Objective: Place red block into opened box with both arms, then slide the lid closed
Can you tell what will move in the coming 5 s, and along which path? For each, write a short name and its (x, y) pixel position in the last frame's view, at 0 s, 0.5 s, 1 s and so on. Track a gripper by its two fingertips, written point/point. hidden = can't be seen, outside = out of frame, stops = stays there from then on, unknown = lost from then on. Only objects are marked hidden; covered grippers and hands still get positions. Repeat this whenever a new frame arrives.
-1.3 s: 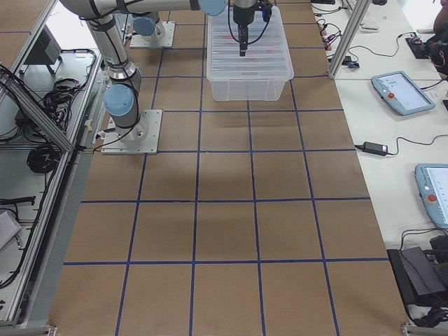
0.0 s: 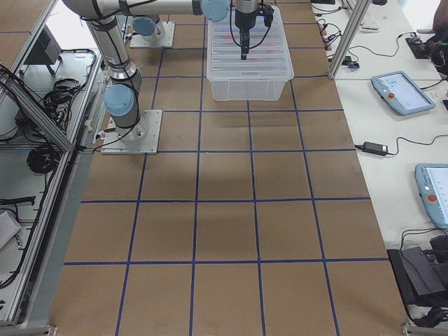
clear plastic box lid: (249, 42) (249, 43) (249, 43) (249, 45) (249, 53) (249, 59) (249, 64) stops
robot's left gripper: outside outside outside outside outside outside outside outside outside outside/(253, 2) (246, 9)/(246, 15)
robot's right gripper: (243, 46)/(244, 60) (246, 63)/(247, 76) (247, 76)/(249, 88) (249, 83)/(251, 94) (249, 93)/(251, 104) (248, 100)/(250, 112) (247, 106)/(248, 119) (246, 107)/(247, 120) (249, 76)/(250, 91) (244, 43)/(246, 57) (242, 43)/(244, 57)

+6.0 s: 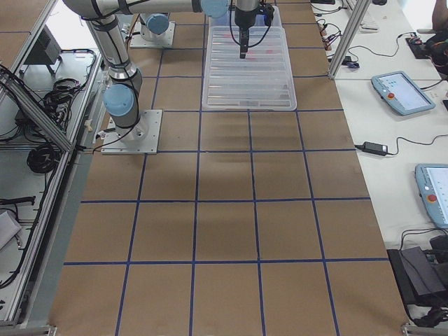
robot's left gripper: (244, 14)/(244, 17) outside/(245, 1) outside outside/(247, 2) (247, 8)/(247, 12) (247, 17)/(247, 21) (246, 23)/(246, 26) (246, 26)/(246, 29) (246, 31)/(246, 34) (248, 28)/(249, 34) (252, 15)/(253, 24)
robot's right gripper: (242, 44)/(243, 58) (242, 44)/(242, 58) (242, 44)/(242, 58) (242, 44)/(242, 58) (242, 44)/(242, 58) (242, 44)/(242, 59) (243, 45)/(243, 59) (243, 45)/(243, 59) (243, 45)/(243, 59) (243, 45)/(244, 59) (247, 51)/(247, 66)

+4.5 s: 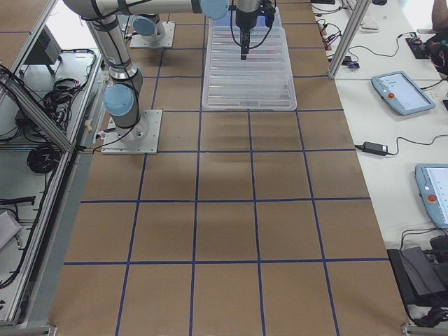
clear plastic box lid: (249, 68) (249, 68) (249, 68) (249, 68) (249, 68) (249, 68) (249, 61) (249, 51) (249, 46) stops
robot's left gripper: (248, 28)/(249, 34) (252, 15)/(253, 24) outside/(252, 7) outside outside stops
robot's right gripper: (243, 45)/(244, 59) (247, 51)/(247, 66) (247, 81)/(250, 98) (240, 114)/(244, 133) (234, 123)/(236, 142) (236, 117)/(239, 135) (239, 107)/(241, 123) (239, 96)/(241, 111) (239, 84)/(241, 98) (243, 77)/(245, 91) (244, 47)/(248, 60)

